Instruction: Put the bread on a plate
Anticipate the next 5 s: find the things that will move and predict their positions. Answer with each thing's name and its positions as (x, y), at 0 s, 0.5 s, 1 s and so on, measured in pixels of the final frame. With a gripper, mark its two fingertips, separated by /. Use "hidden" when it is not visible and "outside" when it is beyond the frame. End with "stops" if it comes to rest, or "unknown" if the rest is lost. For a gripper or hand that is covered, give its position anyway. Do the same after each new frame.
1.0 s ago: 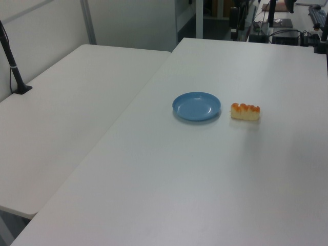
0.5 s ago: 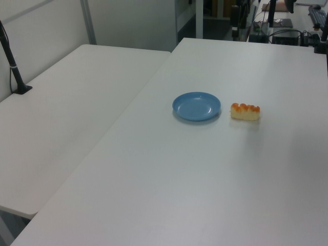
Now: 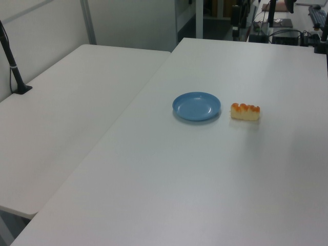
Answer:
golden bread loaf: (245, 112) (245, 112) (245, 112) (245, 112) (245, 112) (245, 112) (245, 112) (245, 112) (245, 113) (243, 111) (233, 103)
gripper: (242, 28)/(236, 36) (242, 30)/(236, 38) (243, 34)/(237, 43) (246, 49)/(242, 60) (249, 68)/(247, 79) (249, 84)/(248, 97) (247, 95)/(248, 108) (246, 105)/(247, 118) (246, 110)/(246, 121) (246, 113)/(246, 119) (236, 97)/(236, 103)

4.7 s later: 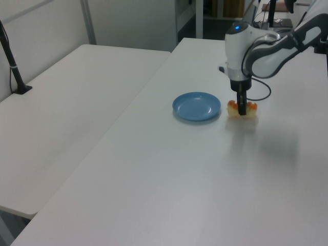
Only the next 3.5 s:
golden bread loaf: (242, 109) (225, 97) (209, 89) (198, 98) (191, 105) stops
gripper: (243, 111)/(244, 116) (229, 89)/(229, 95) (208, 89)/(207, 95) (199, 99)/(197, 105) (197, 95)/(191, 108) (199, 75)/(191, 86) (225, 40)/(217, 50) (235, 38)/(228, 47)

